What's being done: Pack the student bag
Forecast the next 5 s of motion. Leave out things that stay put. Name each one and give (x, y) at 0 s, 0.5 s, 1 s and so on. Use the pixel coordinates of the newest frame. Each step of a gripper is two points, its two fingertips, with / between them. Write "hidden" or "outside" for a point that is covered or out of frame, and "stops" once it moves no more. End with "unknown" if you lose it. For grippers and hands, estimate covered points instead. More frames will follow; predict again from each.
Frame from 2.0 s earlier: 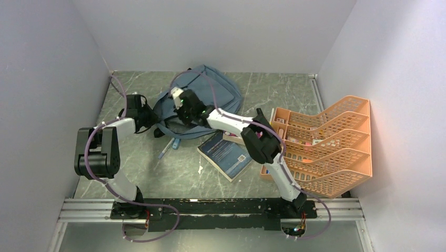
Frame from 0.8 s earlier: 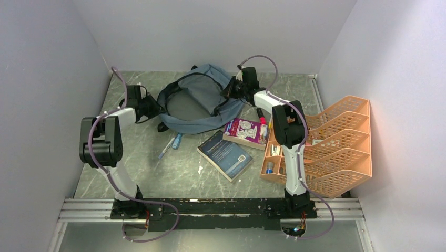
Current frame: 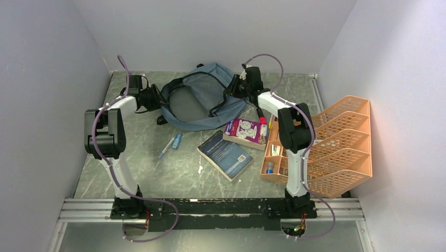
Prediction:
robot's left gripper: (162, 107)/(168, 103) (158, 103)/(168, 98) (156, 100)/(166, 95) (155, 100)/(165, 95) (155, 100)/(165, 95) (159, 99)/(169, 95) (167, 93)/(178, 90) (167, 106)/(178, 104) stops
robot's right gripper: (224, 92)/(228, 93) (226, 84)/(232, 86) (219, 90)/(223, 90) (206, 101)/(208, 101) (219, 105)/(222, 105) (217, 96)/(225, 96) (238, 102)/(249, 99) (234, 127)/(244, 116) (239, 147)/(247, 129) (244, 148)/(248, 129) (244, 145)/(248, 127)

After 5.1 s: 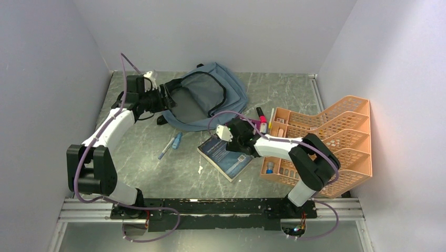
purple paperback book: (245, 130) (244, 127) (245, 128) (245, 129) (238, 128) (230, 130) (220, 140) (215, 143) stops
robot's left gripper: (166, 107)/(177, 105) (166, 107)/(176, 105) (168, 107)/(177, 105) (181, 107)/(190, 105) (181, 101)/(190, 100) (183, 104)/(191, 101) (189, 134)/(198, 125) (191, 149)/(200, 136) stops
robot's right gripper: (243, 143)/(248, 125) (244, 137)/(246, 127) (244, 132)/(245, 128) (242, 134)/(244, 130) (236, 133)/(239, 129) (232, 134)/(235, 130) (224, 146)/(226, 142) (218, 150)/(219, 146) stops

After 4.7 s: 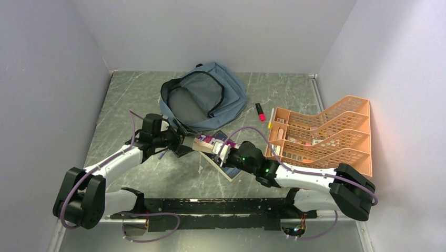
purple paperback book: (215, 145) (213, 145) (212, 145) (210, 145) (208, 133) (205, 113) (201, 132) (198, 146) (201, 148) stops
robot's left gripper: (194, 149)/(200, 134) (194, 150)/(200, 135) (196, 148)/(200, 139) (197, 147)/(199, 144) (197, 131)/(200, 129) (188, 112)/(190, 115) (183, 132)/(184, 138) (185, 142)/(185, 148) (187, 141)/(186, 150) (191, 125)/(190, 153) (198, 129)/(197, 155)
robot's right gripper: (216, 153)/(218, 148) (215, 152)/(217, 148) (210, 155)/(212, 150) (207, 163)/(210, 152) (209, 138)/(222, 127) (219, 133)/(236, 118) (216, 142)/(227, 117) (211, 162)/(213, 141) (216, 153)/(217, 147) (220, 152)/(221, 147) (221, 149)/(222, 144)

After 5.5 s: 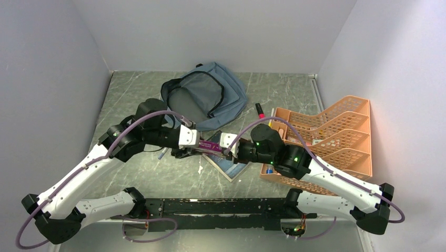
purple paperback book: (203, 146) (205, 146) (211, 135) (181, 115) (156, 99) (155, 100) (152, 103) (150, 105) (151, 107) (172, 102) (181, 95)
robot's left gripper: (204, 141)/(203, 153) (204, 144)/(204, 150) (200, 135)/(201, 140) (170, 104)/(175, 105) (150, 100)/(155, 99) (147, 101)/(152, 100) (145, 106)/(150, 105) (142, 108)/(147, 106) (143, 110)/(148, 109) (163, 105)/(167, 102) (173, 98)/(176, 95)
robot's right gripper: (223, 152)/(224, 147) (223, 156)/(225, 145) (223, 144)/(231, 126) (236, 104)/(251, 103) (215, 112)/(232, 108) (193, 102)/(208, 92) (193, 107)/(203, 93) (199, 103)/(206, 91) (203, 97)/(203, 97) (206, 85)/(206, 84) (205, 88)/(205, 87)

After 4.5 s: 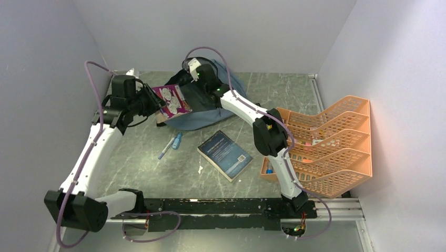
purple paperback book: (171, 102) (181, 95) (186, 95) (191, 94) (196, 93) (197, 93) (197, 95) (198, 96) (199, 99) hidden hidden
robot's left gripper: (163, 105)/(166, 103) (173, 98)/(176, 95) (179, 94)/(181, 91) (190, 98)/(192, 95) (202, 95)/(204, 92) (205, 94)/(208, 88) (200, 101)/(208, 91) (191, 101)/(199, 91) (180, 101)/(190, 92) (167, 115)/(180, 110) (179, 142)/(193, 139)
robot's right gripper: (206, 84)/(206, 84) (205, 88)/(205, 88) (203, 86)/(203, 86) (201, 86)/(201, 86) (200, 87)/(200, 87) (201, 86)/(201, 86) (202, 86)/(202, 86) (202, 87)/(203, 86) (200, 90)/(202, 88) (199, 103)/(208, 97) (227, 131)/(240, 128)

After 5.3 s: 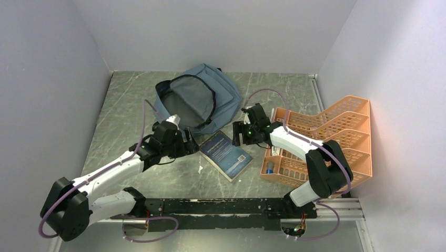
dark blue book: (225, 155) (225, 155) (220, 160) (211, 163) (210, 163) (212, 162) (212, 160) (211, 158) (210, 155) (210, 151) (213, 150)
robot's left gripper: (186, 152)/(200, 148) (193, 161)/(207, 157) (193, 165)/(207, 160) (185, 170)/(198, 165) (192, 168)/(194, 167) (195, 167)/(195, 167) (195, 166)/(195, 166) (193, 162)/(193, 162) (193, 158)/(193, 158) (194, 158)/(194, 158) (180, 157)/(193, 153)
robot's right gripper: (233, 143)/(247, 141) (232, 150)/(245, 149) (227, 159)/(239, 159) (217, 169)/(228, 169) (221, 165)/(234, 165) (222, 164)/(236, 165) (219, 160)/(230, 165) (218, 155)/(224, 161) (213, 164)/(217, 169) (217, 156)/(218, 158) (227, 153)/(229, 153)

